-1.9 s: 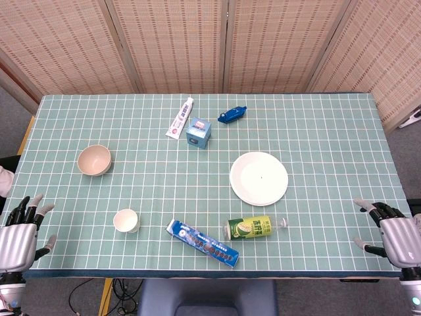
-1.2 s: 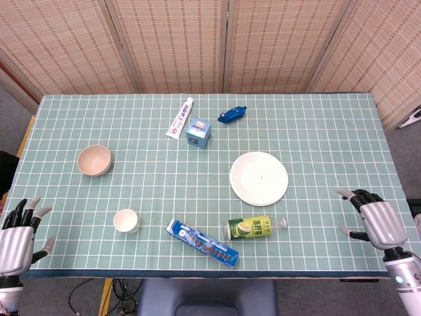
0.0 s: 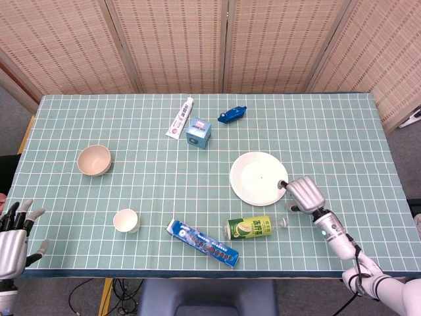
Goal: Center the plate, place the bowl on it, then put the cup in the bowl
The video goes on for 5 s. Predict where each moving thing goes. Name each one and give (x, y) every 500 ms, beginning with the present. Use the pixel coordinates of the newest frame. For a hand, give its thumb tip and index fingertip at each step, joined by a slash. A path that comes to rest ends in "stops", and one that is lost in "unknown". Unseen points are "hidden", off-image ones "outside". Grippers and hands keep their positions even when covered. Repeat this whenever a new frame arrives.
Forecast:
white plate: (259, 178) (259, 178) (256, 174) (252, 166) (225, 165) (193, 177) (179, 184) (182, 188) stops
left robot hand: (47, 241)/(44, 210) (46, 241)/(43, 211) (45, 242)/(43, 211) (48, 241)/(46, 210) (48, 239)/(46, 209) (44, 240)/(41, 210) (39, 242)/(36, 212) (40, 240)/(37, 211) (47, 231)/(46, 200) (62, 215)/(64, 186) (81, 192)/(88, 168)
right robot hand: (287, 205)/(279, 186) (277, 202)/(270, 184) (274, 197)/(268, 184) (268, 185)/(265, 175) (246, 180)/(242, 171) (212, 188)/(207, 179) (197, 197)/(190, 187) (208, 203)/(197, 186) (243, 198)/(230, 170) (286, 197)/(277, 160) (322, 198)/(319, 160)

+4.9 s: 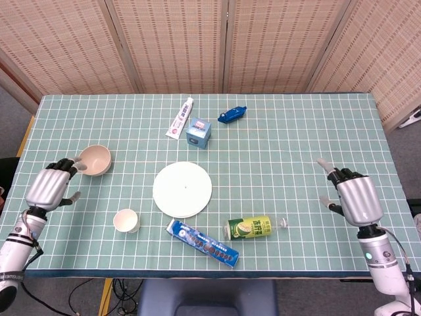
beige bowl: (94, 160) (94, 160) (94, 160) (95, 160) (97, 160) (108, 163) (149, 181) (170, 186) (177, 188) stops
left robot hand: (79, 193)/(86, 168) (90, 186)/(97, 169) (92, 182)/(96, 169) (93, 179)/(96, 169) (95, 178)/(96, 171) (103, 180)/(103, 174) (137, 197)/(140, 192) (159, 201)/(163, 195) (165, 202)/(170, 196) (164, 202)/(173, 189) (143, 203)/(161, 174)
right robot hand: (321, 198)/(318, 160) (326, 199)/(324, 160) (331, 200)/(330, 161) (336, 201)/(334, 162) (338, 204)/(337, 165) (341, 212)/(340, 174) (343, 211)/(343, 172) (347, 211)/(347, 172) (349, 211)/(350, 172) (351, 211)/(352, 172) (351, 209)/(353, 170)

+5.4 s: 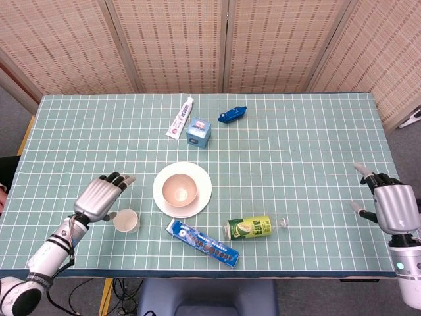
white paper cup: (126, 221) (126, 221) (126, 221) (126, 221) (126, 220) (134, 208) (158, 196) (175, 190) (175, 186) (175, 187) (179, 188)
left robot hand: (116, 214)/(135, 178) (115, 240)/(138, 200) (121, 242)/(145, 205) (126, 238)/(143, 211) (124, 236)/(141, 211) (136, 221)/(149, 200) (159, 209)/(172, 189) (177, 201)/(189, 183) (178, 196)/(188, 178) (178, 199)/(189, 176) (176, 197)/(189, 167)
right robot hand: (352, 204)/(355, 165) (351, 203)/(353, 165) (353, 205)/(356, 166) (356, 207)/(359, 167) (357, 206)/(360, 167) (358, 206)/(361, 167) (359, 206)/(362, 167) (360, 207)/(364, 169) (363, 208)/(367, 169) stops

